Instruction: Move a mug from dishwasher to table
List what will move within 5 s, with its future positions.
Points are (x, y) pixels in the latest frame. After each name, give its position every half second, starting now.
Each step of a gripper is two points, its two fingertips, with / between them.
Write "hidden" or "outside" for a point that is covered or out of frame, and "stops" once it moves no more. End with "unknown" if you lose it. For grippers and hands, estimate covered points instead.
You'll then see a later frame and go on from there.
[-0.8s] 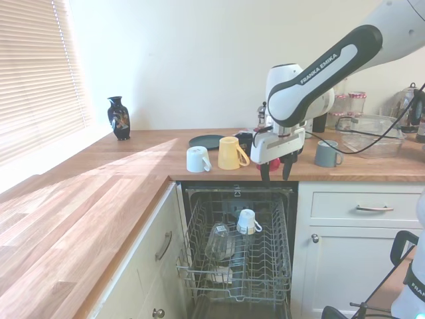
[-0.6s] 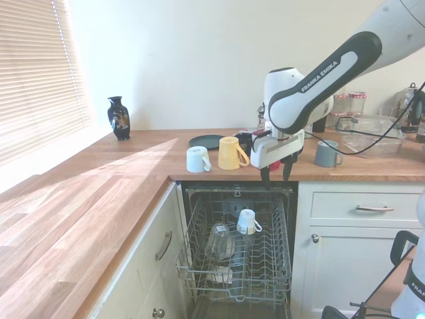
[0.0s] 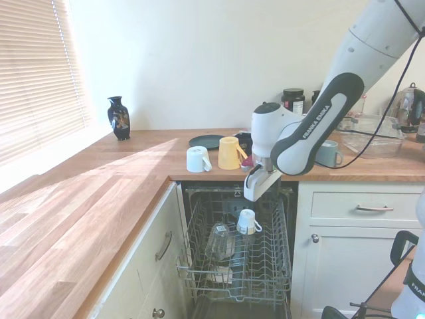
white patterned mug: (248, 222) (248, 222) (247, 222) (247, 221) (247, 221) (246, 220) (245, 219) (241, 215) (237, 210) (240, 210) (239, 205)
robot gripper: (260, 215)/(276, 201) (252, 235)/(263, 216) (250, 235)/(261, 216) (249, 234)/(258, 217) (248, 233)/(257, 217) (247, 232)/(256, 217) (247, 230)/(253, 220) (247, 227)/(249, 222) (244, 221)/(247, 217) (249, 222)/(252, 218) (249, 218)/(251, 214)

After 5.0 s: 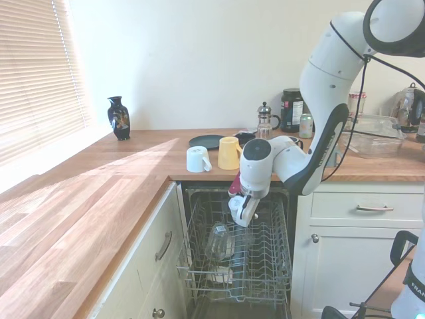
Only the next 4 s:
white patterned mug: (240, 207) (230, 186) (225, 166) (236, 159) (247, 161) (252, 166) (250, 164) (248, 162) (246, 162)
robot gripper: (250, 220)/(252, 216) (240, 200)/(243, 196) (235, 180)/(237, 176) (245, 167)/(248, 164) (256, 169)/(258, 166) (260, 174)/(263, 171) (257, 171)/(260, 168) (255, 169)/(258, 166) (254, 169)/(257, 165)

